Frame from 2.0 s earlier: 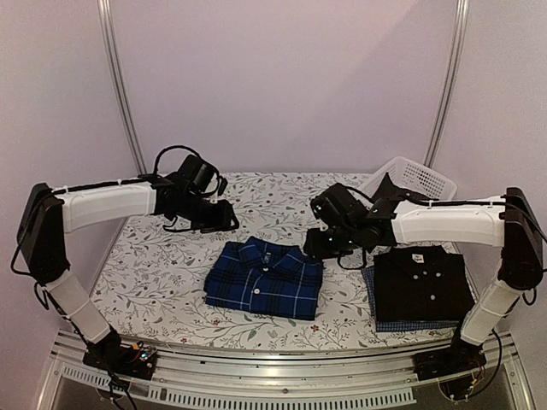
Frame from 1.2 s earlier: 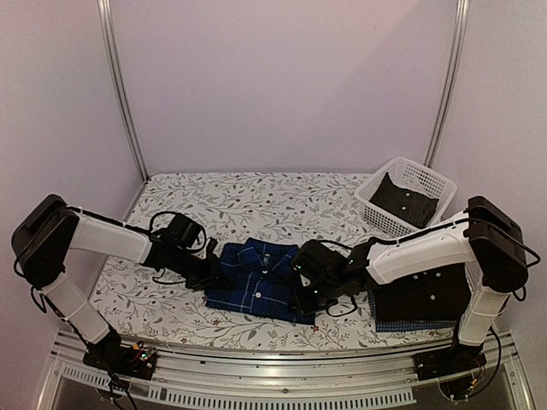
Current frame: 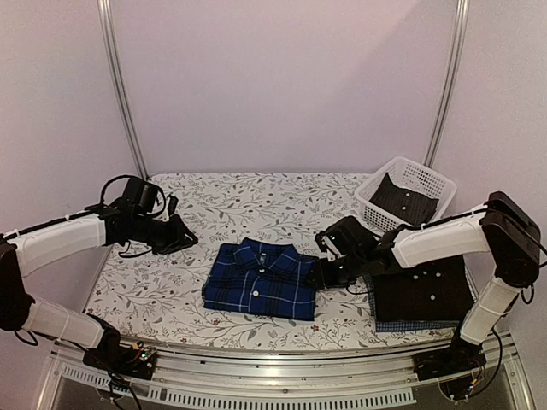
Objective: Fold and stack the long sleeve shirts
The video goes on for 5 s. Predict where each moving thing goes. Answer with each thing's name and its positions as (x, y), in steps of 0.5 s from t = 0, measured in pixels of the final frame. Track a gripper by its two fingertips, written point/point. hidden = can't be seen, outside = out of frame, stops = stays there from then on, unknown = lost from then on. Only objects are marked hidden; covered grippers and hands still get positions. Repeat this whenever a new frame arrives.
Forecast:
blue plaid folded shirt: (261, 279) (251, 277) (207, 278) (184, 275) stops
folded shirt stack with black shirt: (420, 288) (420, 288) (420, 288) (420, 288) (420, 288) (420, 288) (420, 288) (420, 288) (420, 288) (414, 286) (369, 269)
robot's left gripper: (193, 243)/(197, 241) (195, 238)/(199, 235) (195, 225)/(199, 223) (198, 217)/(202, 214) (205, 219)/(210, 215) (240, 243)/(252, 236) (305, 269)/(319, 263) (352, 290)/(366, 286) (366, 291)/(376, 288) (373, 291)/(373, 291) (333, 284)/(333, 284)
robot's right gripper: (306, 282)/(321, 282) (289, 280)/(298, 281) (246, 282)/(255, 283) (218, 273)/(227, 275) (227, 263)/(251, 266) (285, 228)/(317, 232) (340, 204)/(373, 212) (365, 194)/(398, 200) (369, 189)/(401, 192) (366, 187)/(398, 190) (360, 192)/(393, 193)

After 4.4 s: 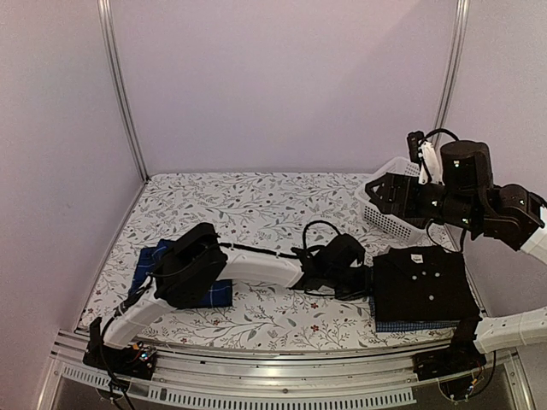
blue plaid folded shirt: (182, 275) (182, 275) (182, 275) (182, 275) (182, 275) (182, 275) (182, 275) (182, 275) (181, 275) (181, 275) (174, 265)
folded shirt stack with black shirt: (420, 288) (375, 271) (331, 254) (292, 240) (288, 238) (284, 237) stops
robot's left gripper: (374, 291)/(374, 291) (341, 287)/(341, 287) (287, 252)/(287, 252) (243, 239)/(243, 239) (234, 238)/(238, 237) (215, 207)/(229, 200) (144, 245)/(157, 234) (127, 275)/(138, 261) (134, 279)/(144, 266) (142, 275)/(142, 275) (134, 259)/(134, 259)
robot's right gripper: (367, 187)/(399, 190) (361, 191)/(394, 193) (350, 194)/(384, 195) (335, 201)/(370, 201) (317, 212)/(350, 211) (280, 237)/(311, 235) (230, 269)/(257, 266) (215, 279)/(239, 277) (208, 281)/(229, 279) (212, 283)/(217, 283) (205, 270)/(206, 270)

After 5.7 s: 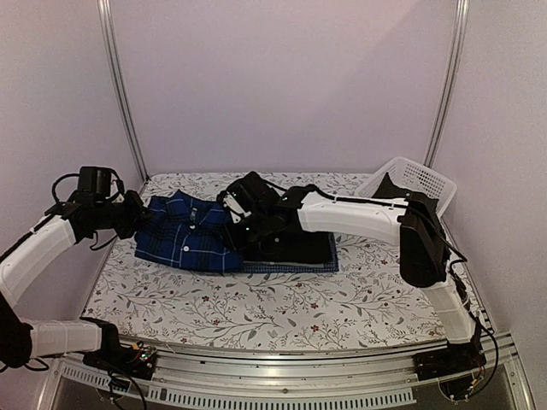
blue plaid folded shirt: (190, 233) (241, 208) (276, 213) (284, 219) stops
robot's left gripper: (153, 214)/(153, 214) (205, 189)/(205, 189) (241, 199)/(241, 199) (243, 207)/(243, 207) (238, 223)/(238, 223) (236, 218)/(236, 218) (237, 219)/(237, 219) (228, 221)/(238, 215) (214, 200)/(236, 187) (207, 183)/(231, 168) (198, 184)/(224, 169)
robot's right gripper: (227, 241)/(228, 241) (283, 211)/(283, 211) (317, 219)/(318, 219) (323, 225)/(324, 225) (325, 229)/(339, 228) (332, 214)/(345, 214) (327, 227)/(338, 227) (328, 215)/(345, 216) (353, 229)/(366, 232) (346, 241)/(348, 241) (325, 241)/(327, 242)

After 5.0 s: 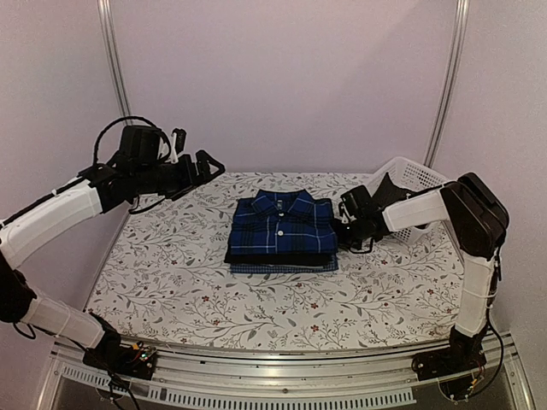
blue plaid folded shirt: (284, 223) (237, 223) (216, 224) (215, 225) (215, 225) (194, 221) (167, 209) (161, 200) stops
folded shirt stack with black shirt: (284, 237) (239, 237) (219, 238) (218, 238) (218, 238) (199, 235) (170, 222) (162, 213) stops
robot's left gripper: (199, 183)/(224, 169) (199, 186)/(223, 172) (233, 208)/(259, 198) (284, 234)/(315, 231) (275, 248)/(305, 250) (244, 248)/(274, 250) (212, 231)/(239, 232) (204, 215)/(230, 214) (212, 212)/(236, 210) (236, 184)/(262, 182) (226, 184)/(253, 183)
robot's right gripper: (327, 242)/(329, 242) (278, 241)/(280, 241) (282, 230)/(297, 235) (340, 187)/(366, 196) (362, 182)/(390, 192) (368, 184)/(395, 195) (367, 190)/(395, 201) (367, 192)/(395, 204) (368, 195)/(397, 206) (367, 198)/(397, 209) (373, 192)/(403, 204)

